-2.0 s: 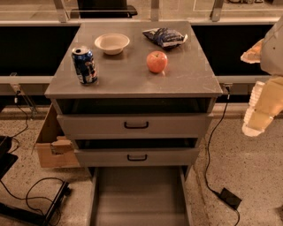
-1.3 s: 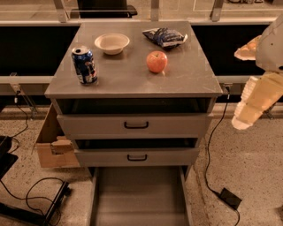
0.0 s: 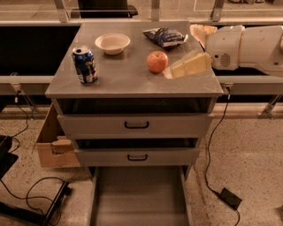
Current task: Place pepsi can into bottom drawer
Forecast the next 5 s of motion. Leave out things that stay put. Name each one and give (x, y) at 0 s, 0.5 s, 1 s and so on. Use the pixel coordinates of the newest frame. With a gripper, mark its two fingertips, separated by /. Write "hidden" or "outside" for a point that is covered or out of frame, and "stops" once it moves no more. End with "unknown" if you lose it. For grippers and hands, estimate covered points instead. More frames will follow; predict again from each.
blue pepsi can: (84, 66) (84, 66) (84, 66) (84, 66) (84, 66) (84, 66) (84, 66) (84, 66) (80, 68) (81, 64) (86, 53)
robot gripper with tan fingers: (165, 74)/(191, 28) (158, 70)/(184, 24) (138, 58)/(165, 17) (117, 57)/(143, 20) (103, 60)/(130, 26) (91, 63)/(119, 32) (77, 66)/(105, 32) (67, 69)/(91, 40) (63, 67)/(76, 49) (66, 63)/(80, 45) (71, 53)/(87, 32)

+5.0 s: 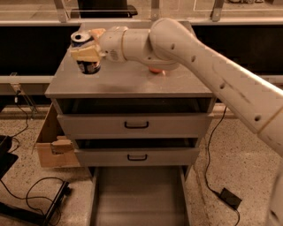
blue pepsi can: (86, 53) (95, 61) (117, 92) (125, 106) (134, 120) (141, 137) (145, 160) (147, 170) (147, 174) (147, 177) (146, 181)
robot gripper with tan fingers: (71, 53)/(87, 32) (78, 64)/(94, 38) (99, 95)/(113, 71) (109, 108)/(123, 87) (119, 121)/(134, 102) (127, 137)/(142, 121) (133, 158)/(148, 145) (136, 169)/(150, 157) (137, 173)/(150, 160) (137, 175)/(150, 163) (137, 178)/(149, 167)

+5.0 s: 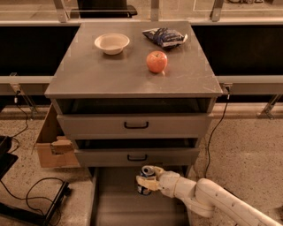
blue pepsi can: (146, 181) (145, 186) (145, 192) (137, 195) (132, 197) (127, 198) (123, 197) stops
robot gripper with tan fingers: (137, 178)/(149, 167) (137, 185)/(148, 173) (137, 192)/(148, 179) (129, 195)/(139, 182) (124, 198)/(134, 185) (119, 200)/(128, 186) (115, 201)/(122, 186) (116, 200)/(123, 185) (115, 200)/(122, 185) (114, 204)/(123, 183) (114, 213)/(127, 178)

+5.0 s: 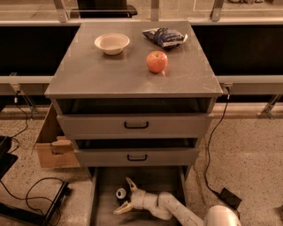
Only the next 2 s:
robot gripper with tan fingers: (114, 213)/(127, 178) (120, 212)/(130, 176) (128, 213)/(134, 178) (135, 216)/(139, 180) (139, 216)/(143, 181)

